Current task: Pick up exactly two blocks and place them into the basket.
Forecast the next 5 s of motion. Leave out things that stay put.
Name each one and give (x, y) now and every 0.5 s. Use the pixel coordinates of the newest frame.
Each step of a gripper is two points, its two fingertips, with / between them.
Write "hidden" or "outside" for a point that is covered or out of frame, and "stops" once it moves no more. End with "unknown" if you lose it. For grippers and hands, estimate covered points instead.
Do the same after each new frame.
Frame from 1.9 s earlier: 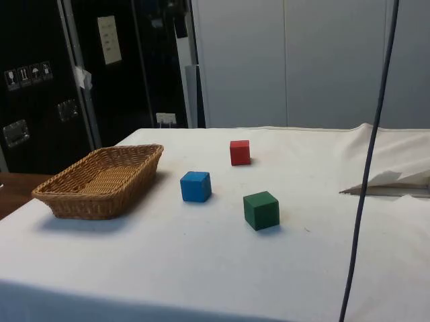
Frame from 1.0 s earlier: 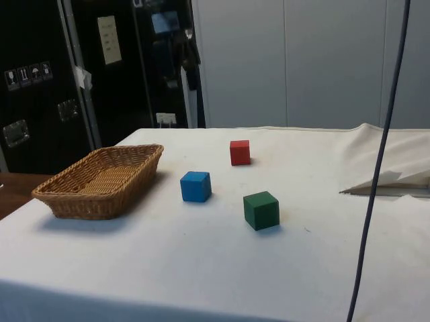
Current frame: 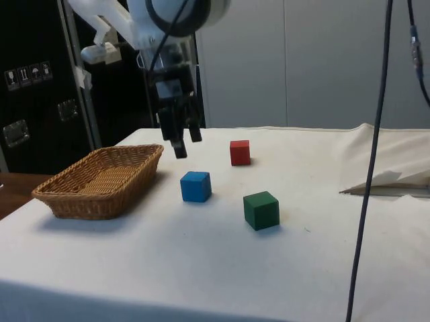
blue cube block: (196, 187) (196, 187) (196, 187) (195, 185) (191, 177) (179, 163) (156, 149) (131, 147) (113, 157) (106, 177) (110, 178)
black two-finger gripper: (181, 156)/(197, 140) (183, 177)/(198, 158) (188, 191)/(201, 172) (188, 189)/(199, 174) (186, 180)/(195, 166) (176, 166)/(184, 153) (152, 152)/(162, 138) (126, 149)/(136, 136) (107, 159)/(119, 146) (95, 175)/(112, 161) (91, 175)/(114, 156)

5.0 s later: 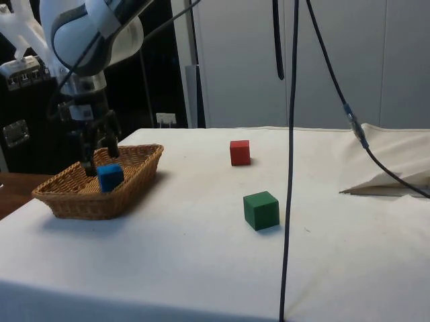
black two-finger gripper: (91, 175)/(114, 156) (95, 158)/(119, 139) (100, 151)/(125, 133) (105, 144)/(132, 127) (117, 145)/(144, 128) (131, 147)/(157, 132) (148, 150)/(173, 136) (168, 156)/(190, 142) (189, 155)/(209, 142) (211, 155)/(227, 142) (242, 178)/(253, 161)

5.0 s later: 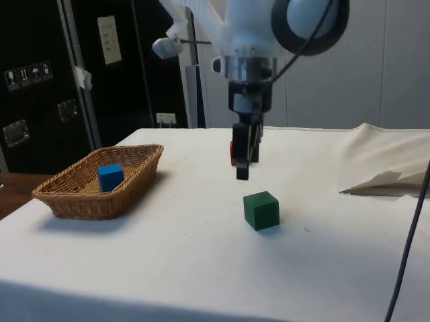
green cube block: (261, 211) (261, 211) (261, 211) (261, 211) (261, 211) (262, 211) (263, 210) (255, 204) (228, 180) (200, 156) (172, 138)
black two-finger gripper: (242, 178)/(253, 161) (251, 191)/(259, 172) (253, 205)/(260, 183) (256, 217)/(261, 194) (258, 224)/(261, 200) (258, 224)/(261, 201) (257, 222)/(260, 201) (247, 214)/(251, 196) (219, 189)/(225, 172) (191, 166)/(200, 149) (163, 146)/(173, 131)

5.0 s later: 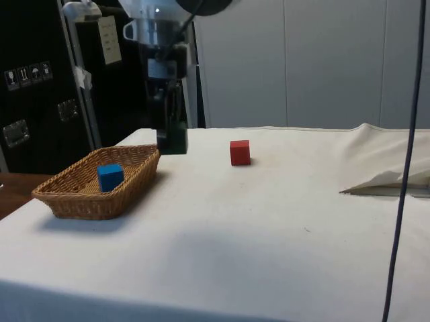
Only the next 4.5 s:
green cube block: (172, 138) (148, 131) (136, 135) (135, 142) (133, 148) (128, 148) (126, 150) (126, 156) (127, 162) (127, 163)
black two-finger gripper: (163, 146)/(173, 131) (138, 139)/(150, 125) (126, 142)/(140, 128) (125, 149)/(138, 135) (123, 154)/(135, 140) (118, 154)/(130, 140) (114, 154)/(128, 140) (112, 156)/(128, 140) (110, 157)/(128, 141) (110, 142)/(130, 127)

